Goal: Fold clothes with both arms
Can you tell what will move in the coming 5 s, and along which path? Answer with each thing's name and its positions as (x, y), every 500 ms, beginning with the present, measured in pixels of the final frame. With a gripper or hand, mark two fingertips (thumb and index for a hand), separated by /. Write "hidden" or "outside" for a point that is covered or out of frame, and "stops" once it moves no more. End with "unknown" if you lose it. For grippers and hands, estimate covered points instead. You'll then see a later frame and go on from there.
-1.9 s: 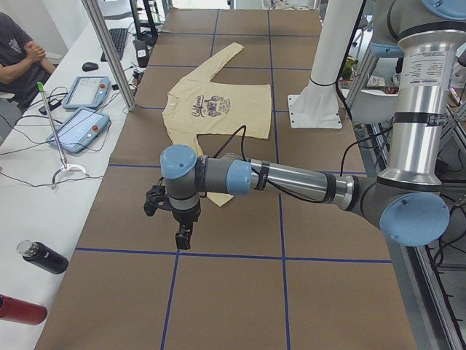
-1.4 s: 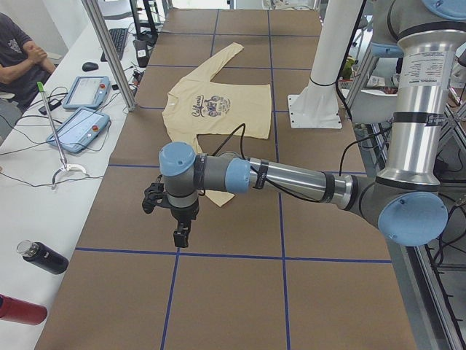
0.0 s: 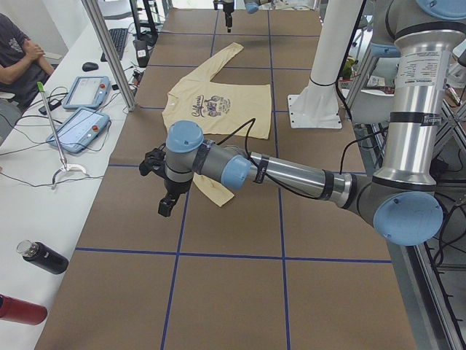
human hand on the left: (37, 46)/(44, 52) (42, 51)/(48, 57) (46, 55)/(52, 61) (47, 56)/(53, 62) (44, 53)/(50, 59) stops
human hand on the right: (26, 46)/(31, 51) (32, 52)/(37, 57) (37, 57)/(42, 62) (38, 58)/(43, 63) (35, 55)/(40, 60) stops
robot's right gripper: (229, 32)/(228, 26) (234, 43)/(231, 37) (239, 47)/(236, 41) (240, 47)/(237, 41) (240, 48)/(237, 41) (240, 48)/(238, 43) (239, 47)/(238, 46) (236, 44)/(236, 44) (232, 40)/(232, 40) (223, 38)/(223, 37) (208, 35)/(208, 35)

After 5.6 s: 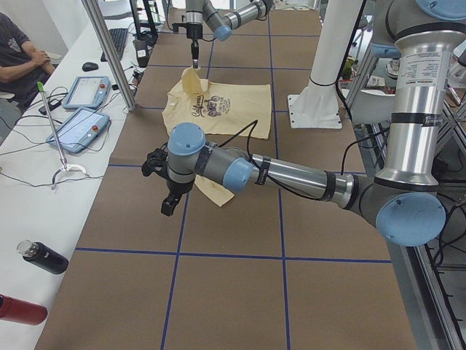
human hand on the left: (44, 52)/(50, 58) (43, 52)/(49, 58) (42, 51)/(48, 57) (37, 48)/(43, 53) (34, 46)/(40, 51) (40, 48)/(46, 54) (42, 51)/(49, 57) (44, 54)/(51, 60) (46, 56)/(53, 63) (47, 56)/(54, 62) (44, 54)/(51, 60)
human hand on the right: (33, 54)/(38, 59) (32, 54)/(37, 59) (31, 53)/(36, 58) (26, 49)/(31, 54) (24, 47)/(29, 52) (29, 50)/(34, 55) (32, 52)/(37, 58) (34, 55)/(39, 61) stops
robot's left gripper: (170, 212)/(184, 191) (170, 212)/(183, 191) (170, 212)/(183, 190) (168, 210)/(181, 188) (174, 203)/(182, 182) (199, 200)/(200, 181) (220, 200)/(218, 182) (222, 205)/(220, 189) (222, 206)/(220, 192) stops
robot's right gripper: (196, 69)/(196, 69) (201, 93)/(201, 93) (199, 102)/(199, 100) (198, 102)/(197, 97) (201, 91)/(202, 83) (211, 73)/(211, 65) (217, 61)/(216, 53) stops

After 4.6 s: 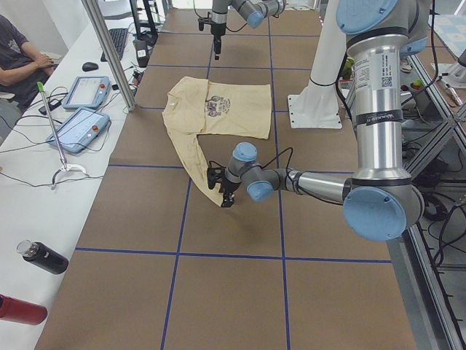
human hand on the left: (47, 56)/(54, 62) (43, 53)/(50, 59) (39, 50)/(45, 56) (36, 48)/(42, 53) (36, 48)/(42, 54) (36, 49)/(42, 55) (37, 51)/(44, 56) (40, 52)/(46, 57) (42, 52)/(49, 57) (45, 52)/(52, 57) (42, 50)/(49, 55)
human hand on the right: (37, 58)/(42, 63) (33, 55)/(38, 60) (29, 52)/(34, 56) (26, 50)/(31, 54) (26, 50)/(31, 55) (26, 50)/(31, 55) (28, 52)/(33, 57) (30, 53)/(35, 58) stops
robot's left gripper: (223, 206)/(221, 193) (223, 206)/(221, 193) (224, 207)/(222, 194) (224, 207)/(222, 196) (224, 207)/(223, 196) (224, 205)/(223, 197) (223, 199)/(223, 199) (225, 185)/(225, 184) (220, 151)/(220, 150) (202, 108)/(202, 107) (197, 66)/(197, 66)
robot's right gripper: (217, 60)/(216, 52) (216, 58)/(215, 51) (215, 58)/(215, 50) (215, 58)/(214, 50) (215, 58)/(214, 50) (214, 57)/(214, 49) (214, 56)/(214, 49) (214, 55)/(214, 47) (219, 49)/(219, 42) (226, 42)/(226, 34) (228, 37)/(227, 29)

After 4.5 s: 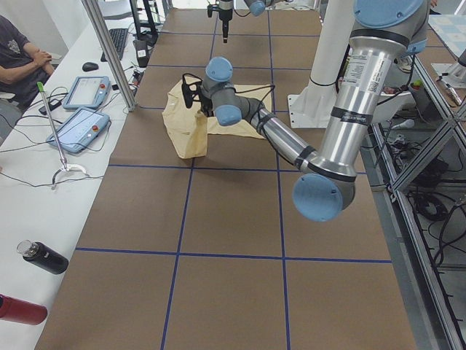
human hand on the left: (45, 52)/(52, 57) (42, 50)/(49, 55) (39, 48)/(46, 54) (35, 45)/(42, 50) (28, 41)/(34, 43) (35, 47)/(41, 50) (42, 54)/(49, 59) stops
human hand on the right: (35, 55)/(40, 59) (32, 52)/(37, 57) (30, 50)/(35, 55) (26, 47)/(31, 51) (21, 41)/(26, 44) (26, 48)/(31, 52) (33, 55)/(38, 61) stops
robot's left gripper: (202, 108)/(202, 107) (197, 66)/(197, 66) (205, 74)/(205, 74) (207, 83)/(207, 82) (214, 79)/(214, 75) (216, 80)/(220, 66) (221, 85)/(224, 70) (226, 95)/(229, 80) (229, 98)/(233, 83) stops
robot's right gripper: (226, 42)/(226, 34) (228, 37)/(227, 29) (227, 36)/(228, 28) (227, 36)/(227, 29) (226, 37)/(226, 30) (225, 38)/(225, 31) (225, 41)/(225, 34) (238, 60)/(239, 53) (257, 80)/(257, 73) (263, 87)/(263, 79) (267, 88)/(266, 82)

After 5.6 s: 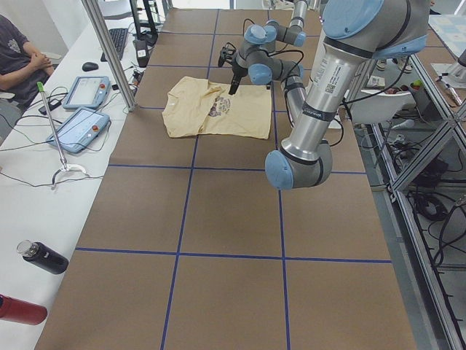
robot's left gripper: (230, 94)/(235, 79) (231, 93)/(235, 79) (231, 94)/(235, 80) (237, 108)/(239, 93) (263, 127)/(262, 114) (269, 135)/(267, 123) (268, 137)/(267, 128) (267, 137)/(266, 129) (267, 137)/(266, 131) (267, 138)/(266, 133) (267, 135)/(267, 135)
robot's right gripper: (268, 89)/(268, 84) (269, 88)/(268, 85) (269, 86)/(269, 86) (268, 84)/(268, 84) (266, 82)/(266, 82) (265, 80)/(265, 79) (263, 78)/(263, 78) stops

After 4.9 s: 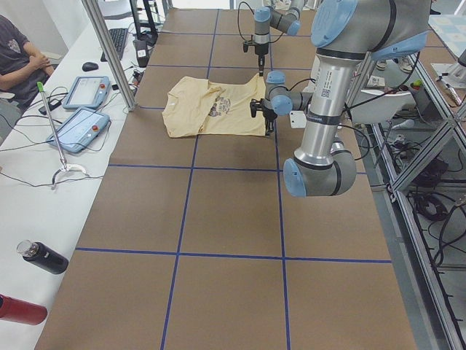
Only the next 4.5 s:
yellow long-sleeve shirt: (215, 106) (219, 105) (224, 104) (228, 104) (229, 104) (222, 105) (214, 107) (210, 108) stops
robot's left gripper: (267, 136)/(267, 135) (269, 127)/(269, 127) (276, 116)/(276, 115) (283, 112)/(283, 112) (282, 109)/(282, 109) (254, 102)/(254, 101) (220, 106)/(220, 106) (198, 109)/(198, 108) (189, 118)/(189, 117) (186, 130)/(186, 129)
robot's right gripper: (261, 76)/(261, 76) (261, 72)/(261, 72) (268, 65)/(268, 65) (279, 62)/(279, 62) (267, 60)/(267, 60) (249, 57)/(250, 57) (232, 54)/(232, 54) (214, 57)/(214, 57) (204, 64)/(204, 64) (199, 70)/(199, 70)

